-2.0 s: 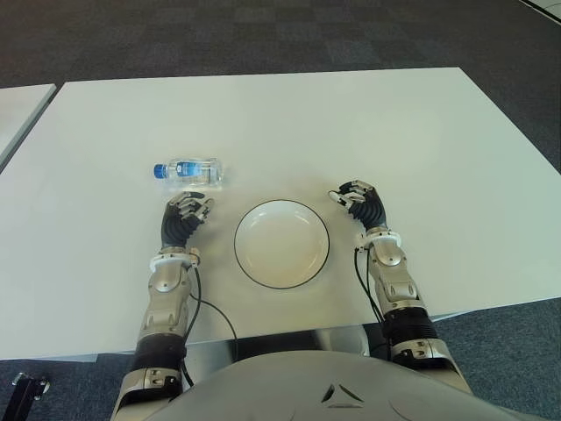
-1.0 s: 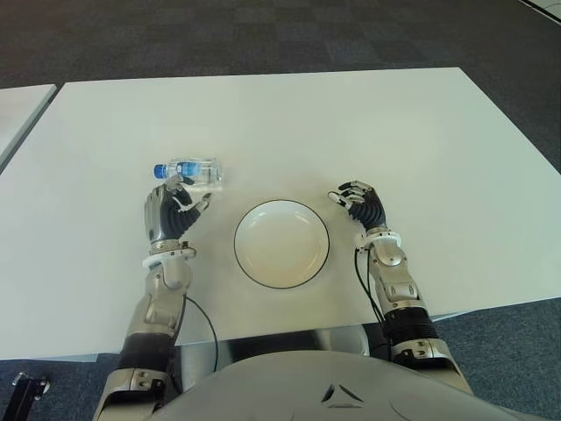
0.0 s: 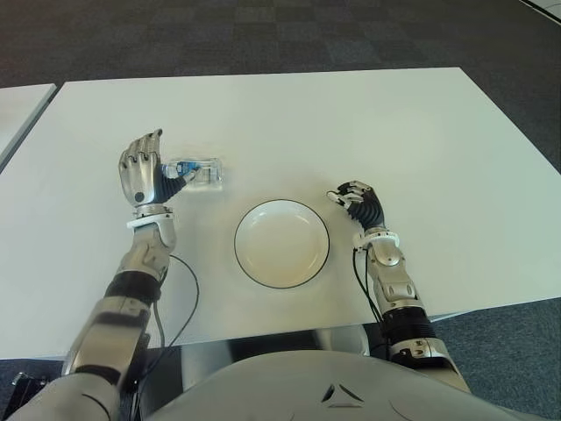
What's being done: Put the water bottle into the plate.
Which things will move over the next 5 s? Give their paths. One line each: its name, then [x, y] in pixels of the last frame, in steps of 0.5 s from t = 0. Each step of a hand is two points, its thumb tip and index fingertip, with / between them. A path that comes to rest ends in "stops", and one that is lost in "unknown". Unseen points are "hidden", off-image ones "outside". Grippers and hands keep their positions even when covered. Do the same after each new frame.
left robot hand: [200, 168]/[161, 131] [207, 163]/[169, 128] [216, 166]/[183, 133] [225, 178]/[197, 145] [230, 184]/[205, 151] [231, 186]/[207, 151] [229, 186]/[206, 151] [226, 185]/[204, 151] [223, 186]/[200, 158] [223, 183]/[198, 158] [224, 168]/[198, 156]

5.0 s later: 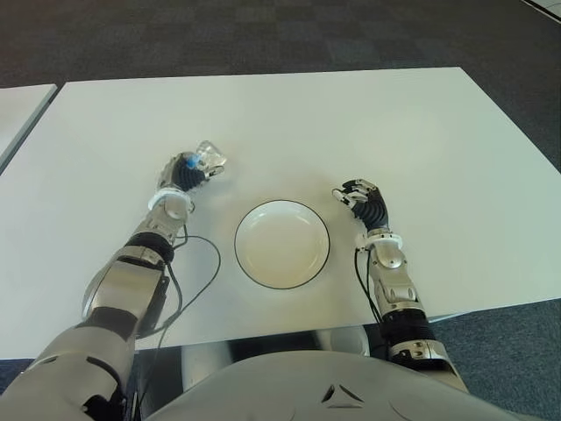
clear water bottle with blue cap: [198, 168] [201, 165] [211, 144] [220, 129] [249, 119] [273, 144] [280, 169] [288, 195] [291, 215] [287, 229] [282, 235]
left robot hand: [224, 168]/[198, 156] [215, 152]/[205, 158] [218, 130]/[219, 139] [231, 128]/[222, 124] [269, 138]/[246, 100] [292, 167]/[274, 121] [298, 191]/[288, 147] [304, 216]/[303, 174] [307, 235]/[308, 195] [302, 251]/[304, 210] [297, 259]/[298, 217]

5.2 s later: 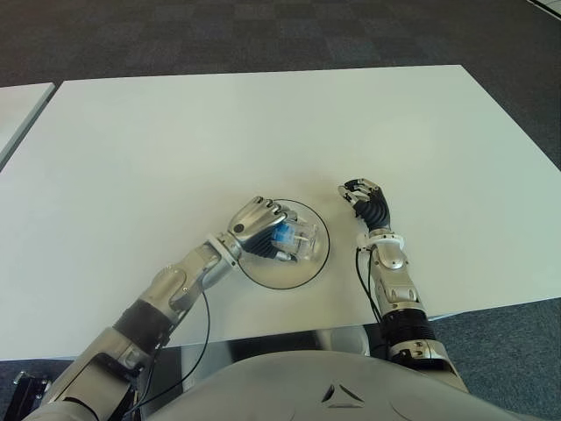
left robot hand: [296, 260]/[296, 217] [294, 265]/[300, 221] [292, 263]/[305, 211] [291, 264]/[306, 209] [291, 265]/[306, 209] [292, 266]/[306, 210] [294, 265]/[305, 209] [296, 265]/[304, 207] [300, 254]/[304, 194] [301, 249]/[304, 188] [303, 246]/[302, 184]

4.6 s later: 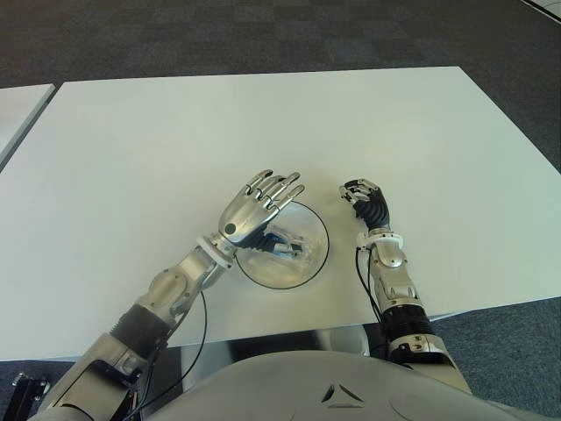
left robot hand: [302, 248]/[304, 187] [303, 246]/[302, 184] [300, 239]/[293, 178] [272, 218]/[261, 162] [245, 200]/[235, 160] [217, 182]/[209, 158] [209, 178]/[201, 163] [215, 182]/[204, 173] [217, 188]/[205, 181] [217, 190]/[205, 185] [218, 191]/[206, 187]

